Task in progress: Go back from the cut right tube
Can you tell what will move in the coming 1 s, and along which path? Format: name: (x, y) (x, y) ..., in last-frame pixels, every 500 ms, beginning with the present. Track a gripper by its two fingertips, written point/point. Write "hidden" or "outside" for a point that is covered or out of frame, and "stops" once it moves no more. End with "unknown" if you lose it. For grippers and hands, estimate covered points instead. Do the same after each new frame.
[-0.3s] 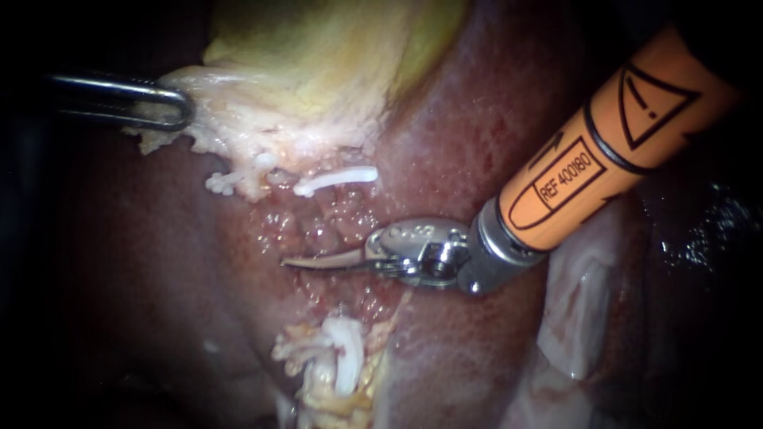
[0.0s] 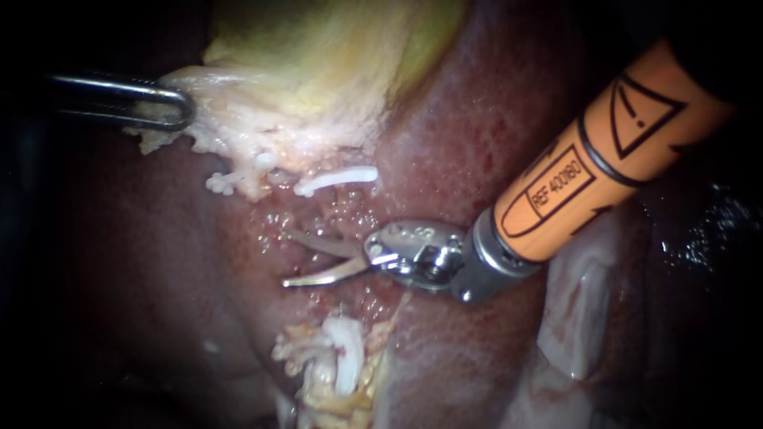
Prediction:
right gripper: (285, 232)/(283, 284) (303, 236)/(300, 292) (423, 228)/(427, 296)

